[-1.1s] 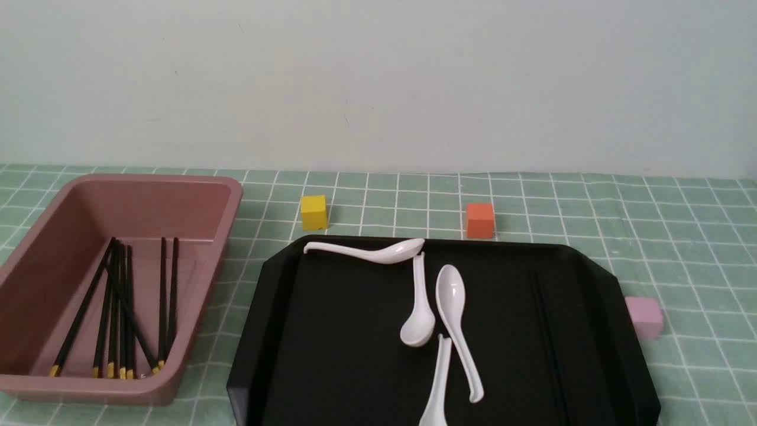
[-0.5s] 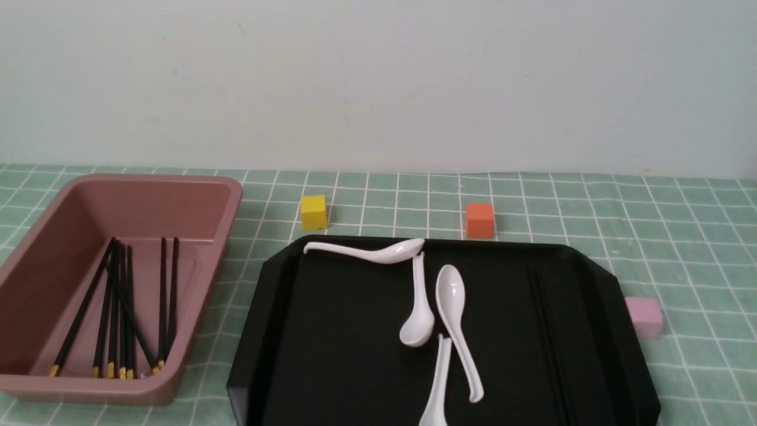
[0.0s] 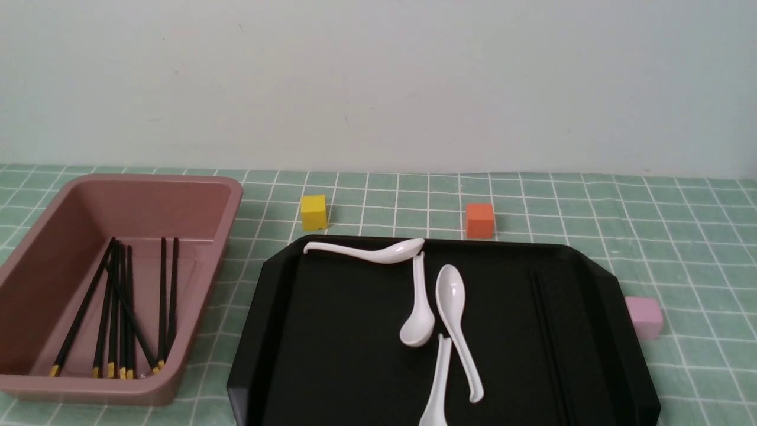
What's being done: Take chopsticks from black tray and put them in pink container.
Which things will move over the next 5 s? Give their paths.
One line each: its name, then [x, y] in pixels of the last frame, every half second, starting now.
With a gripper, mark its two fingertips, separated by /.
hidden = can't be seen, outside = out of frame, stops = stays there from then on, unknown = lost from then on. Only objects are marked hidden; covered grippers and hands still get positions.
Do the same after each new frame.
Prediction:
black chopsticks: [550, 351] [550, 351] [550, 351] [550, 351] [550, 351] [554, 348] [540, 310] [239, 170] [124, 250] [154, 304] [157, 305]
robot's right gripper: outside outside outside outside [548, 396]/[575, 397] [551, 407]/[575, 408] [568, 341]/[581, 341] [231, 180]/[244, 181] [114, 266]/[142, 264] [235, 200]/[235, 200] [634, 166]/[635, 166]

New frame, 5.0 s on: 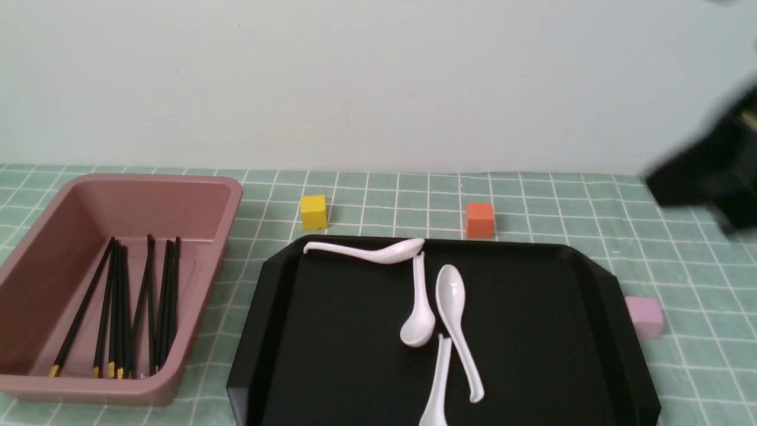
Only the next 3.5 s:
robot's right gripper: [654, 178]/[654, 178] [755, 341]/[756, 340] outside outside outside outside stops

